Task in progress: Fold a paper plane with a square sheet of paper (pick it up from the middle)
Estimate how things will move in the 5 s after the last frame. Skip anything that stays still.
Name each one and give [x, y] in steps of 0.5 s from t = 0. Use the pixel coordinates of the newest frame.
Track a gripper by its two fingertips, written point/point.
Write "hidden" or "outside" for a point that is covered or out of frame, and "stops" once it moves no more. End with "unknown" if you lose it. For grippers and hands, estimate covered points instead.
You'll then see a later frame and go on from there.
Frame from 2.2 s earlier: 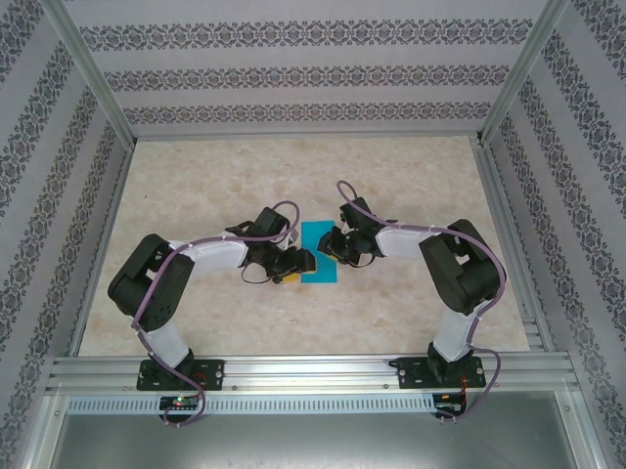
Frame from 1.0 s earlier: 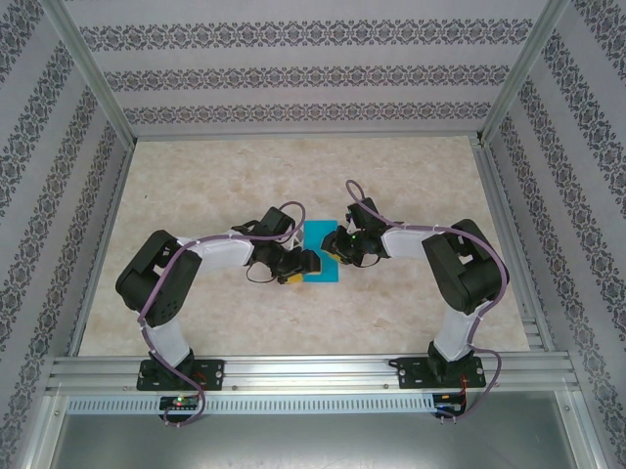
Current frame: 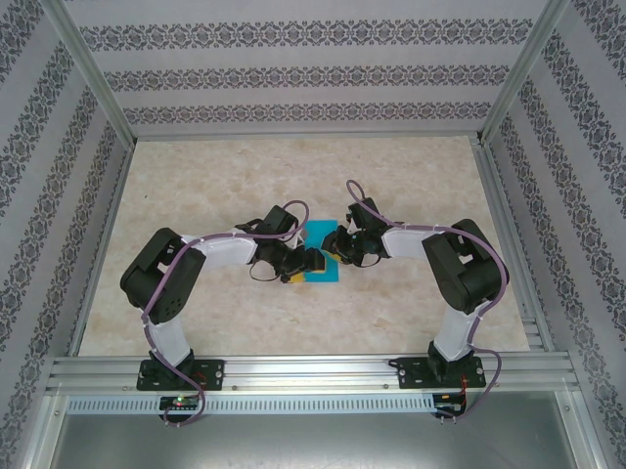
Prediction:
robot's left gripper: [306, 279]/[323, 271] [310, 272]/[321, 268] [309, 272]/[319, 268] [312, 271]/[323, 267] [318, 263]/[330, 257] [319, 261]/[332, 254] [319, 261]/[331, 255] [322, 257]/[334, 249] [314, 273]/[326, 263] [317, 267]/[327, 259] [321, 260]/[332, 251]
robot's right gripper: [323, 250]/[329, 255] [326, 253]/[328, 255] [330, 265]/[330, 265] [330, 272]/[330, 272] [335, 264]/[338, 265] [333, 266]/[335, 267] [329, 269]/[330, 269] [330, 269]/[330, 269] stops

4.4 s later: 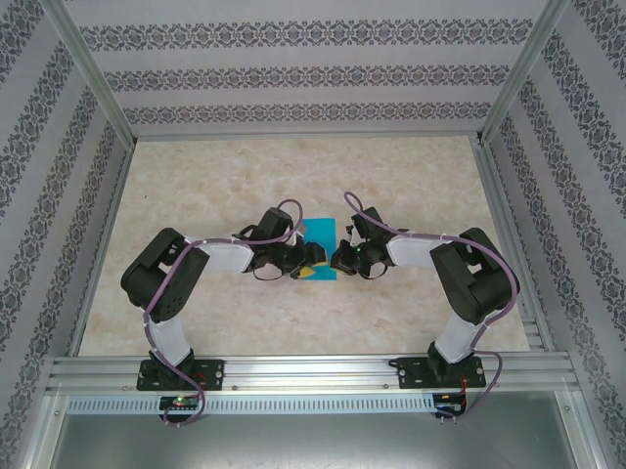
robot's left gripper: [316, 270]/[326, 262] [321, 260]/[331, 251] [320, 261]/[333, 251] [321, 258]/[330, 251] stops
robot's right gripper: [331, 268]/[331, 268] [333, 266]/[333, 267] [335, 262]/[336, 263] [335, 249]/[341, 252] [332, 250]/[336, 252] stops

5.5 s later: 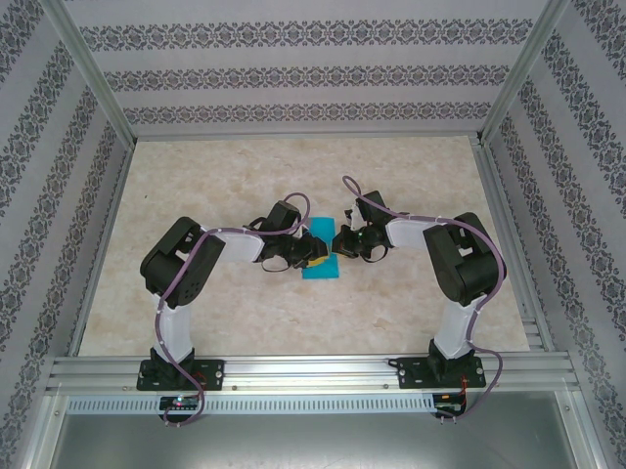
robot's left gripper: [322, 260]/[327, 256] [322, 260]/[327, 257] [322, 261]/[327, 257] [321, 260]/[326, 257] [321, 259]/[326, 256] [315, 252]/[319, 249] [310, 254]/[314, 252] stops
robot's right gripper: [331, 251]/[332, 252] [331, 250]/[334, 251] [333, 248]/[337, 249] [331, 249]/[333, 249] [330, 251]/[332, 252] [330, 251]/[332, 252] [322, 248]/[324, 248] [319, 268]/[321, 268] stops

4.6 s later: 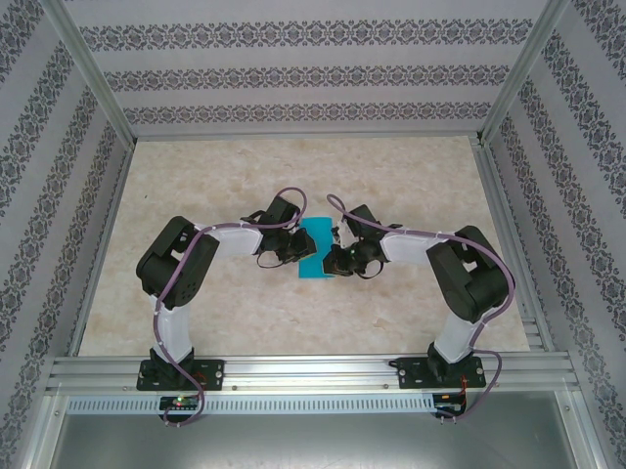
robot's left gripper: [309, 254]/[313, 252] [309, 254]/[313, 253] [309, 254]/[313, 253] [309, 254]/[313, 253] [310, 254]/[314, 252] [320, 264]/[322, 263] [324, 266]/[326, 265] [322, 266]/[324, 265] [309, 255]/[311, 254] [292, 238]/[294, 237] [299, 245]/[301, 244]

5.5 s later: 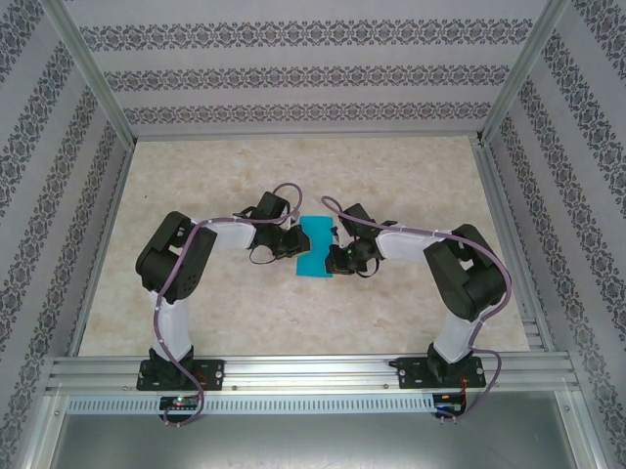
robot's left gripper: [307, 251]/[309, 250] [307, 251]/[309, 250] [306, 251]/[308, 251] [306, 251]/[308, 251] [306, 250]/[314, 247] [294, 254]/[305, 248] [300, 256]/[309, 250] [308, 250]/[314, 246] [308, 247]/[314, 243] [309, 246]/[315, 242] [314, 247]/[319, 244]
robot's right gripper: [327, 272]/[329, 272] [321, 260]/[322, 260] [320, 267]/[320, 267] [334, 282]/[334, 282] [333, 252]/[342, 255] [324, 239]/[334, 243] [323, 248]/[327, 249] [325, 249]/[326, 249] stops

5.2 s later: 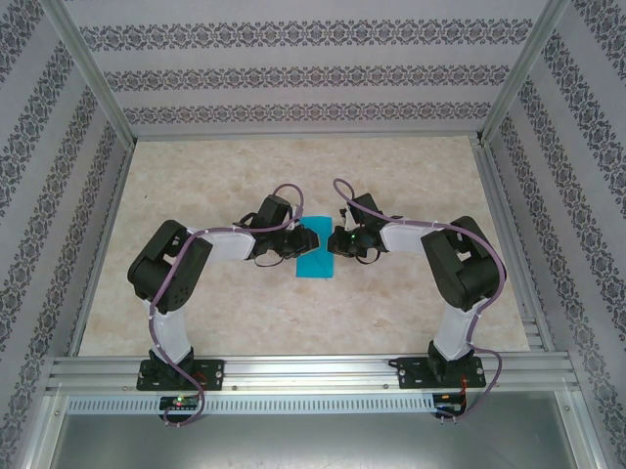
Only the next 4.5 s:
robot's right gripper: [328, 249]/[330, 249] [329, 249]/[330, 250] [328, 249]/[330, 250] [328, 249]/[332, 250] [329, 249]/[330, 249] [329, 250]/[330, 250] [329, 249]/[332, 250] [322, 253]/[323, 253] [317, 261]/[317, 261] [319, 265]/[319, 265]

